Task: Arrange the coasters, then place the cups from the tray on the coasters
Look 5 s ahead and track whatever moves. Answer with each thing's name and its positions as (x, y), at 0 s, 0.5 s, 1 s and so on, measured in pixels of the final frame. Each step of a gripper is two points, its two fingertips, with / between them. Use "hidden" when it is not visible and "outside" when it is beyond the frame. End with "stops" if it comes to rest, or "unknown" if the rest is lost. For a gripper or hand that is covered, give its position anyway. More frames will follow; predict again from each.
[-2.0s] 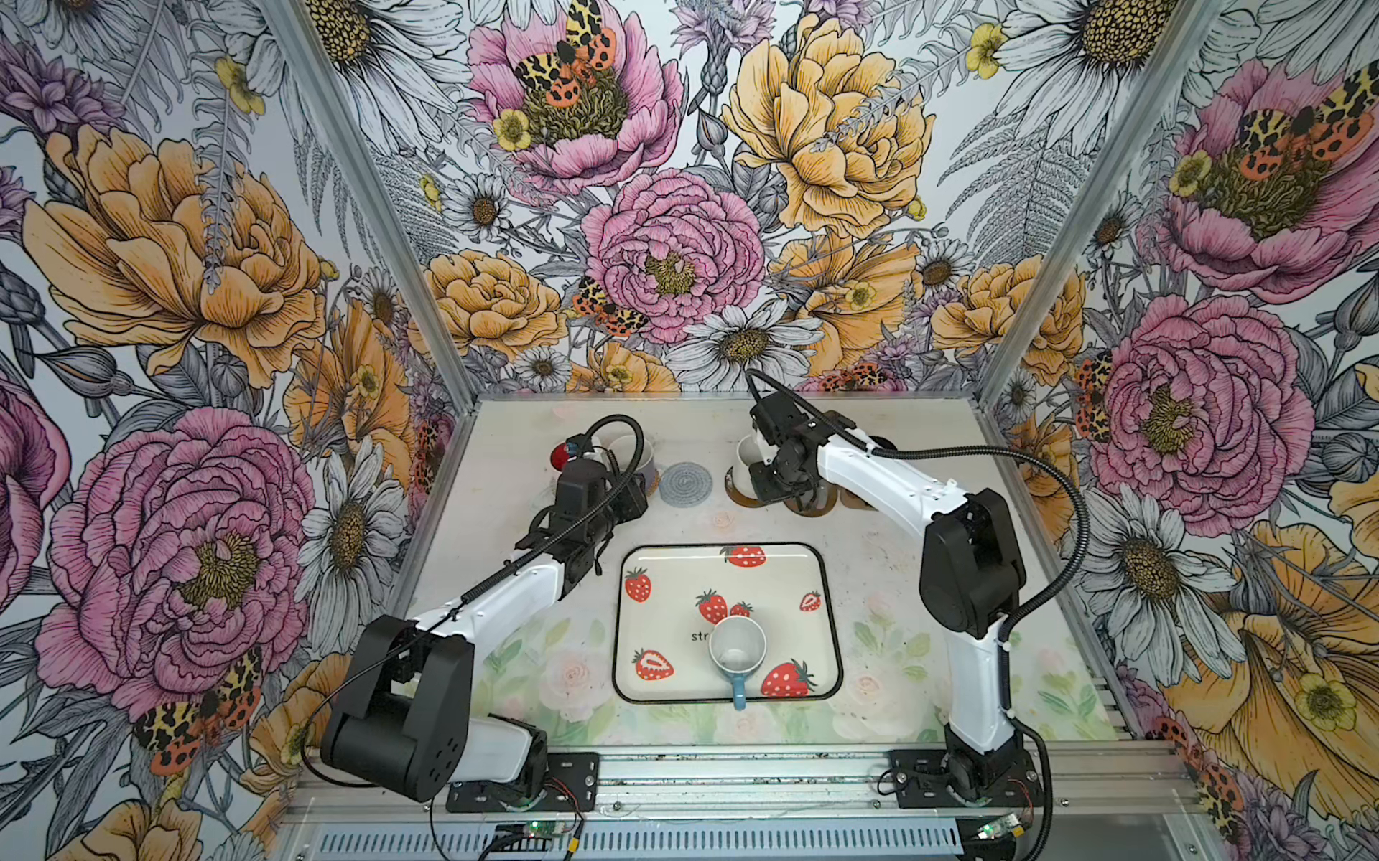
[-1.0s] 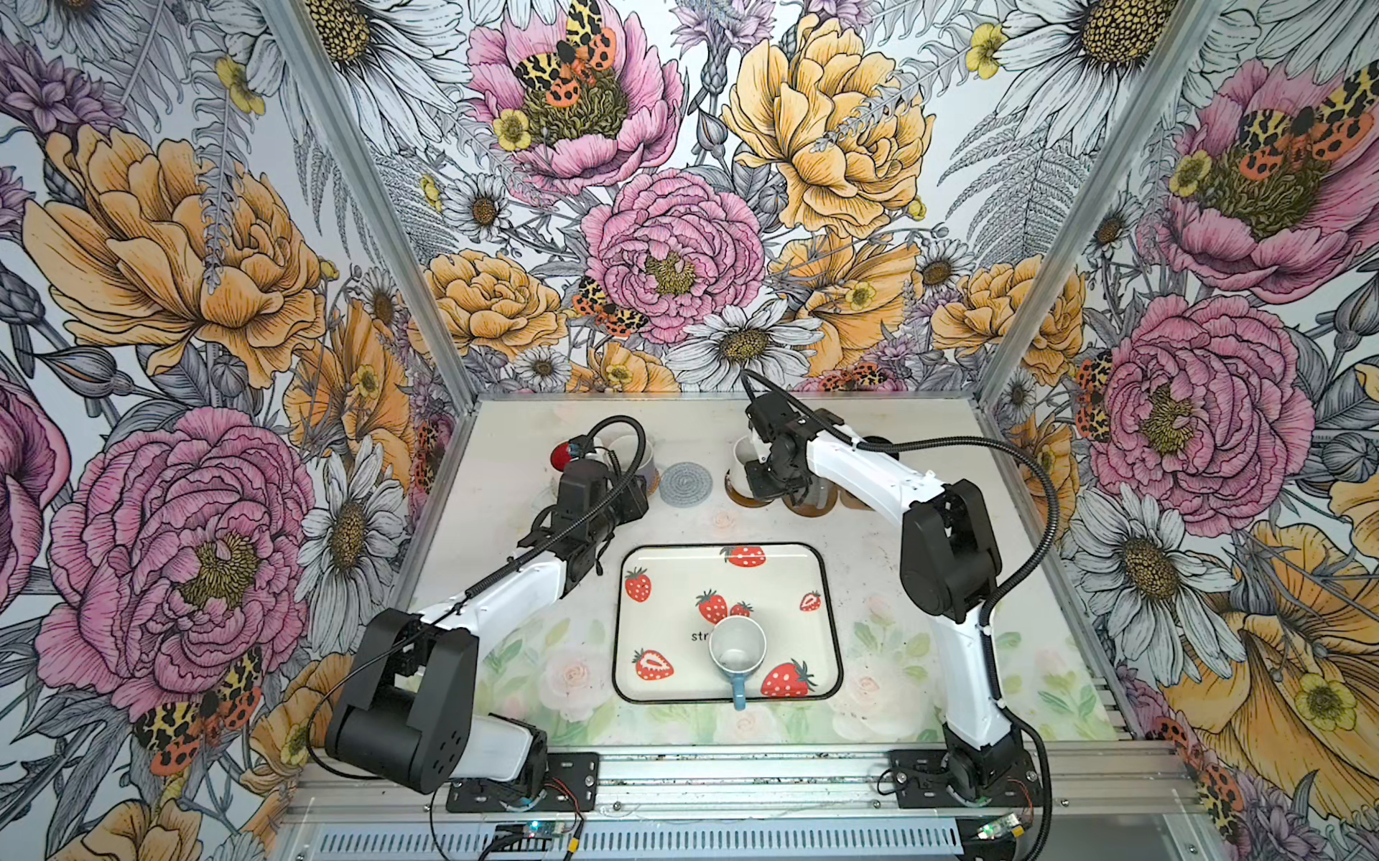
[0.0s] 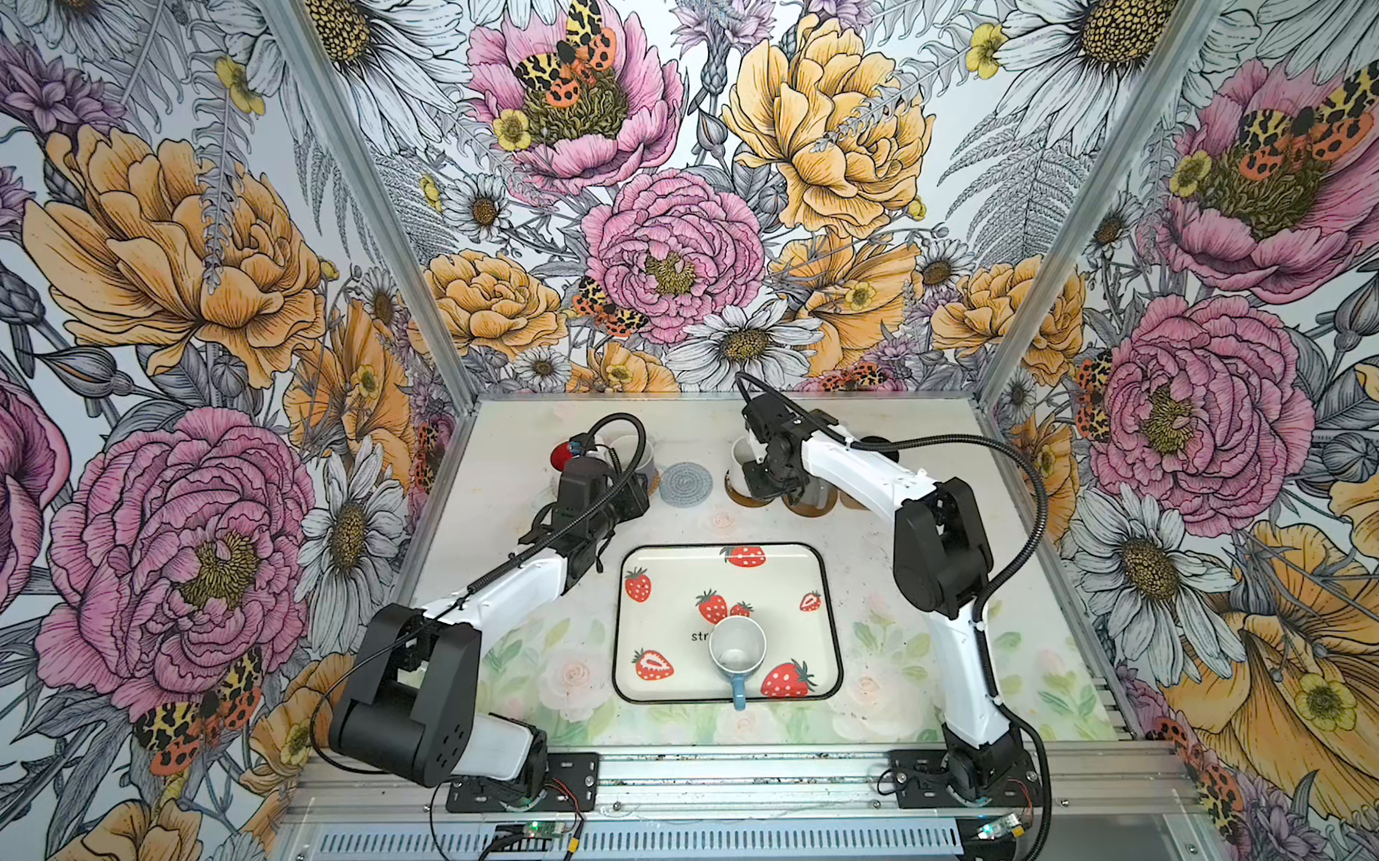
robot's left gripper: (621, 487)/(645, 479) (621, 487)/(645, 479) (621, 487)/(645, 479) (621, 487)/(645, 479) (620, 483)/(644, 475) (613, 477)/(638, 469) (618, 480)/(643, 473) (658, 471)/(687, 468) (659, 477)/(695, 482) (704, 588)/(739, 605) (703, 662)/(739, 684)
robot's right gripper: (762, 490)/(770, 488) (762, 490)/(770, 488) (761, 489)/(771, 486) (754, 489)/(775, 483) (754, 489)/(778, 483) (761, 497)/(786, 491) (770, 452)/(799, 448) (772, 445)/(799, 450) (784, 448)/(808, 454) stops

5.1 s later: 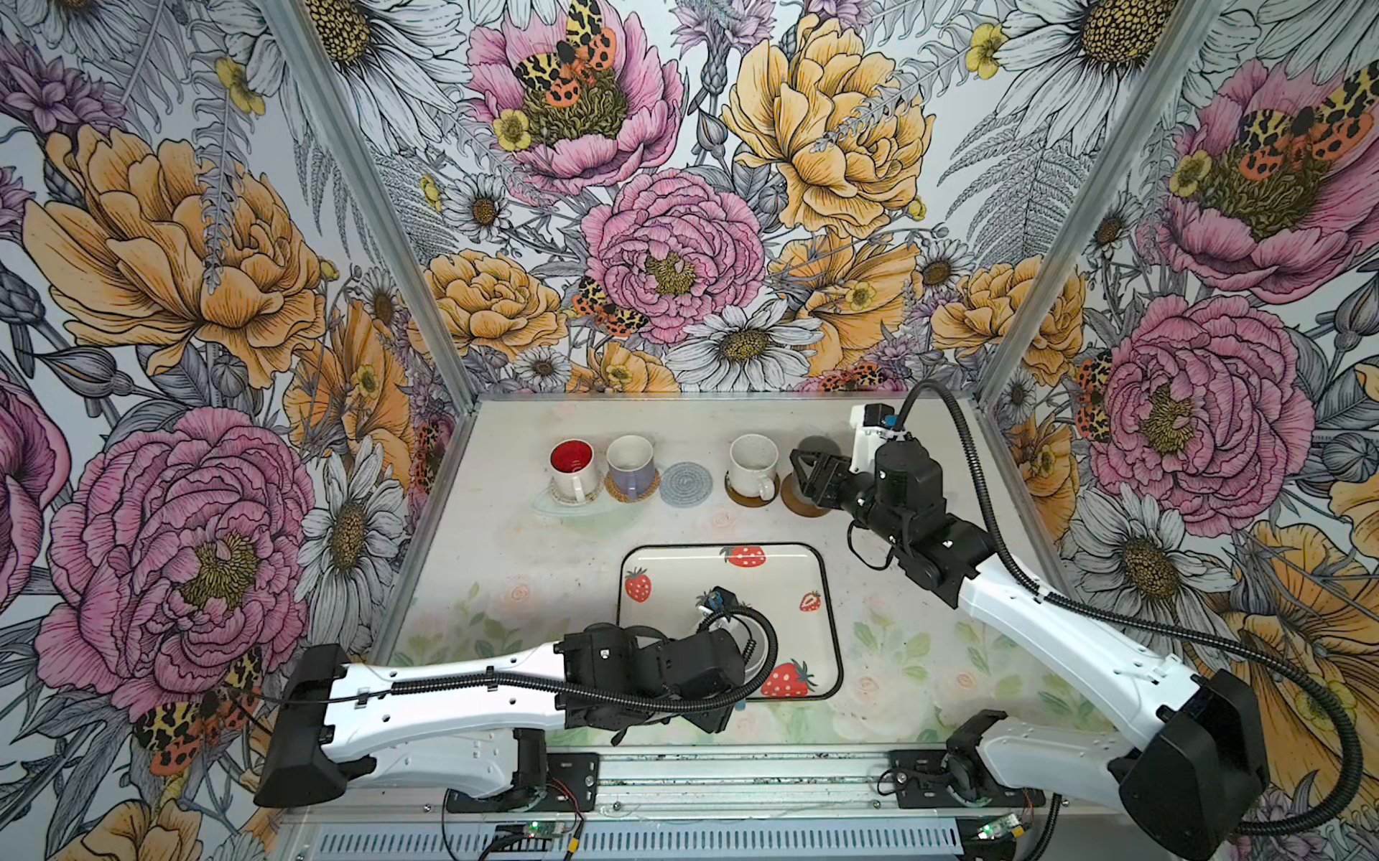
light blue mug: (737, 650) (737, 650) (737, 650) (737, 650) (737, 650) (737, 650) (737, 650) (726, 620) (704, 554) hidden hidden
robot's left gripper: (702, 670)/(739, 691) (717, 685)/(757, 709) (719, 685)/(760, 708) (712, 681)/(743, 694) (717, 677)/(741, 687) (724, 678)/(733, 682) (725, 674)/(733, 678) (716, 656)/(725, 659) (685, 594)/(693, 596) (682, 534)/(690, 535) (681, 493)/(688, 494)

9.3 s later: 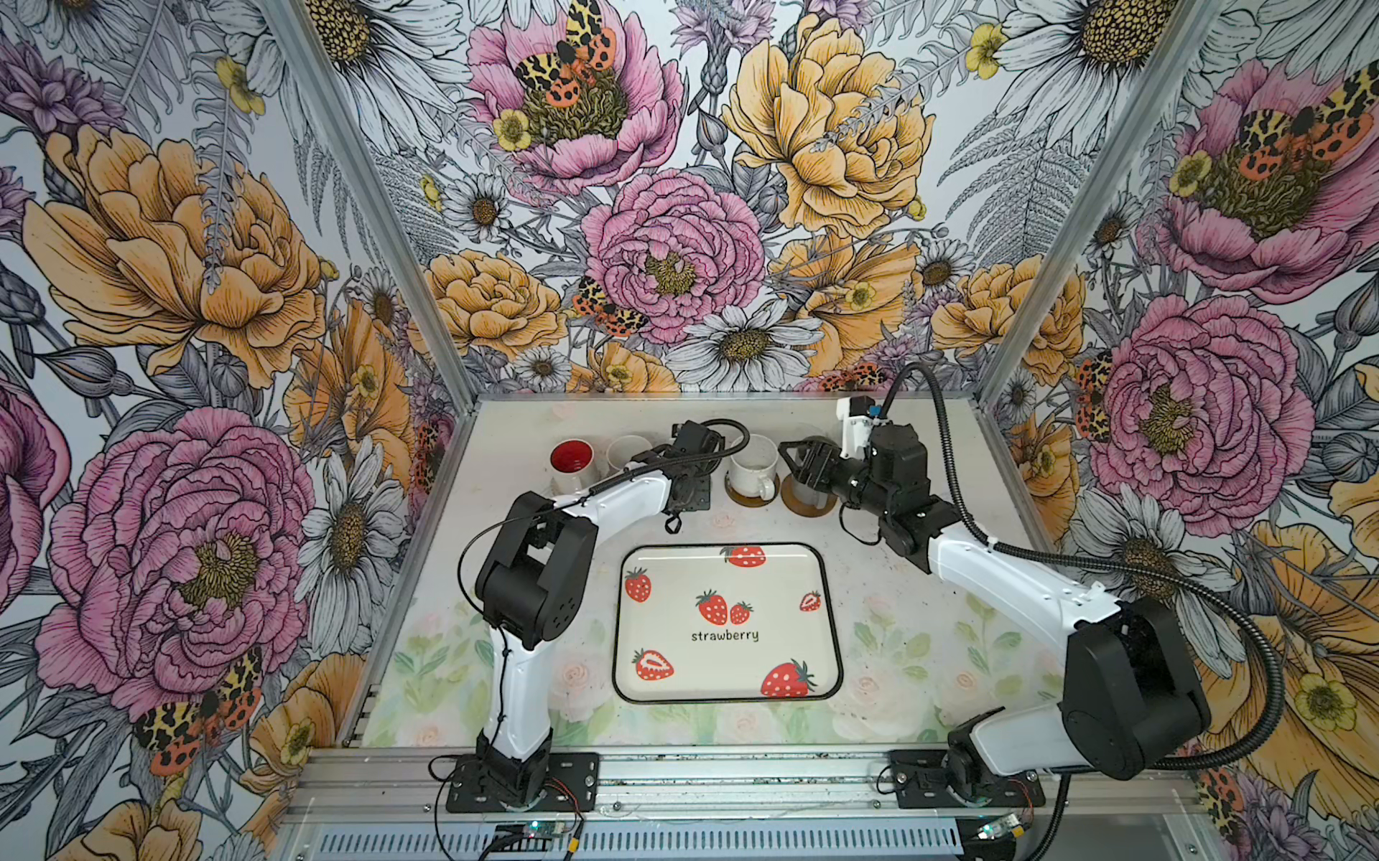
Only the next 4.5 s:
robot's left gripper: (681, 494)/(688, 494) (676, 492)/(699, 492) (672, 484)/(701, 484) (660, 462)/(702, 461) (603, 465)/(662, 463) (522, 508)/(585, 495) (487, 520)/(546, 501) (507, 517)/(564, 506) (517, 498)/(572, 492) (514, 500)/(568, 493)
robot's right gripper: (781, 446)/(801, 453) (781, 446)/(801, 453) (782, 446)/(801, 453) (782, 446)/(804, 454) (794, 451)/(824, 462) (872, 462)/(922, 479) (910, 502)/(971, 510) (907, 504)/(963, 512) (895, 499)/(949, 504) (895, 498)/(949, 502)

